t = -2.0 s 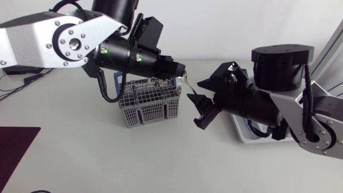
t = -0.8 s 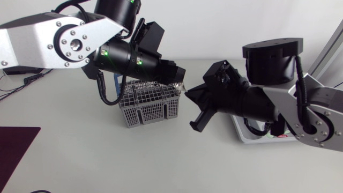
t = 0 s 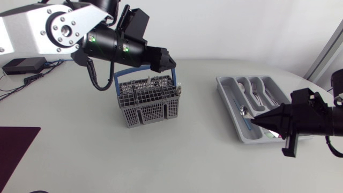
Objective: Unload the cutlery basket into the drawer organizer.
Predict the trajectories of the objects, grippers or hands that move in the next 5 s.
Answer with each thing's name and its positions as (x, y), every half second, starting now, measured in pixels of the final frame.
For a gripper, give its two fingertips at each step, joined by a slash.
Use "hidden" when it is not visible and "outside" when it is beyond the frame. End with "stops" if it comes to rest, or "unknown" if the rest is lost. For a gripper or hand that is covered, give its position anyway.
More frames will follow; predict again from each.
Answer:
metal teaspoon: (259, 122) (286, 123) (288, 128) (277, 132) stops
metal teaspoon: (177, 97) (177, 97) (177, 97) (177, 97) (177, 97) (177, 97) (177, 97) (177, 97) (176, 96) (176, 93) (176, 90)
robot's left gripper: (161, 66)/(180, 71) (165, 73)/(184, 83) (163, 78)/(182, 91) (162, 80)/(180, 95) (154, 85)/(171, 101) (142, 97)/(157, 116) (133, 100)/(148, 119) (125, 99)/(141, 118) (124, 98)/(140, 117) (123, 98)/(139, 118) (122, 100)/(138, 120)
robot's right gripper: (249, 122)/(249, 122) (277, 123)/(277, 123) (281, 130)/(281, 130) (274, 136)/(274, 134) (268, 122)/(269, 101) (215, 102)/(222, 88) (182, 94)/(193, 87) (176, 86)/(183, 84) (175, 90)/(178, 90) (176, 91)/(176, 91) (175, 80)/(175, 80)

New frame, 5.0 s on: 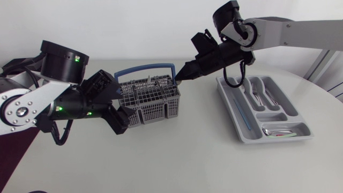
metal teaspoon: (176, 90) (215, 99) (253, 109) (292, 118) (293, 125) (287, 130) (285, 133) stops
robot's left gripper: (122, 100)/(138, 120) (119, 101)/(135, 121) (117, 104)/(134, 124) (118, 105)/(134, 125) (119, 107)/(134, 128) (120, 108)/(135, 129) (116, 108)/(132, 128) (96, 99)/(114, 114) (97, 95)/(113, 103) (114, 81)/(119, 82) (123, 91)/(126, 91)
robot's right gripper: (175, 80)/(175, 80) (191, 73)/(191, 73) (249, 94)/(250, 94) (288, 115)/(288, 115) (292, 119)/(293, 119) (284, 126)/(287, 126) (273, 122)/(288, 120) (233, 102)/(249, 94) (197, 95)/(207, 90) (184, 102)/(185, 101) (179, 101)/(179, 101)

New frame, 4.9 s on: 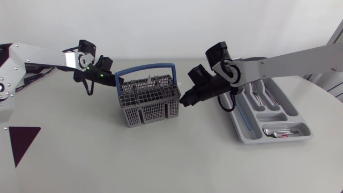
white plastic spoon: (150, 89) (147, 94) (153, 108) (154, 108) (155, 109) (155, 109) (155, 109) (156, 109) (156, 109) (154, 105) (151, 98)
gray cutlery basket with blue handle: (149, 99) (150, 103) (168, 113) (169, 113) (170, 114) (170, 114) (170, 114) (170, 114) (170, 114) (169, 117) (169, 118)
robot's left gripper: (123, 87)/(126, 87) (125, 102)/(127, 103) (149, 133)/(151, 136) (135, 106)/(137, 109) (141, 97)/(148, 104) (146, 98)/(154, 107) (149, 100)/(156, 109) (152, 103)/(156, 107) (155, 103)/(156, 105) (152, 96)/(153, 98) (148, 87)/(149, 89)
robot's right gripper: (180, 103)/(180, 102) (178, 98)/(178, 98) (180, 91)/(180, 91) (196, 81)/(199, 80) (215, 90)/(227, 83) (226, 100)/(240, 92) (231, 110)/(244, 101) (232, 114)/(246, 104) (233, 116)/(246, 105) (235, 120)/(248, 108) (236, 121)/(250, 109)

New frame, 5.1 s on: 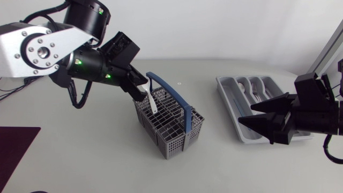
white plastic spoon: (150, 96) (164, 97) (178, 99) (191, 97) (197, 86) (197, 84) (200, 85) (218, 95) (263, 113) (286, 124) (284, 129)
robot's left gripper: (146, 85)/(148, 87) (136, 75)/(138, 78) (156, 67)/(158, 69) (183, 81)/(185, 82) (187, 72)/(189, 73) (188, 70)/(190, 71) (188, 71)/(191, 72) (159, 50)/(180, 49) (122, 53)/(142, 59) (111, 67)/(130, 75) (112, 71)/(131, 79)
robot's right gripper: (236, 121)/(250, 109) (235, 125)/(249, 108) (215, 124)/(233, 99) (193, 100)/(212, 80) (185, 89)/(199, 76) (190, 82)/(196, 78) (192, 82)/(193, 81) (210, 94)/(211, 92) (257, 117)/(258, 116) (279, 126)/(279, 125) (280, 134)/(280, 133)

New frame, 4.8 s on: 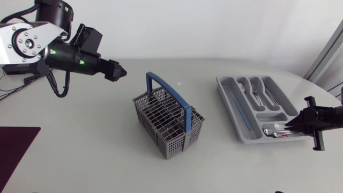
white plastic spoon: (288, 128) (279, 131) stops
gray cutlery basket with blue handle: (169, 118) (169, 118) (169, 118) (169, 118) (169, 118) (167, 116) (164, 112) (162, 108) stops
robot's left gripper: (112, 71)/(131, 79) (113, 71)/(132, 79) (116, 76)/(134, 84) (124, 88)/(139, 96) (132, 99)/(134, 100) (137, 104)/(138, 104) (130, 117)/(131, 118) (128, 118)/(129, 119) (129, 113)/(130, 114) (126, 111)/(127, 111) (118, 103)/(120, 104)
robot's right gripper: (283, 130)/(283, 129) (276, 135)/(275, 130) (279, 129)/(279, 111) (240, 138)/(240, 117) (203, 145)/(203, 143) (195, 125)/(195, 125) (192, 102)/(192, 102) (196, 96)/(196, 96) (191, 108)/(191, 108) (190, 107)/(190, 107) (213, 91)/(213, 91)

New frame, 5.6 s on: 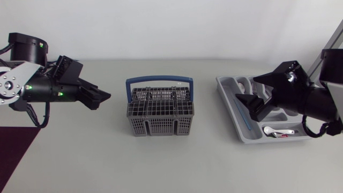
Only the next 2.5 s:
robot's left gripper: (99, 91)/(115, 102) (83, 88)/(104, 101) (69, 93)/(94, 106) (60, 102)/(87, 113) (50, 115)/(80, 120) (47, 120)/(76, 123)
robot's right gripper: (233, 97)/(252, 80) (255, 95)/(282, 82) (267, 101)/(299, 90) (279, 108)/(315, 101) (273, 116)/(306, 114) (270, 120)/(300, 119)

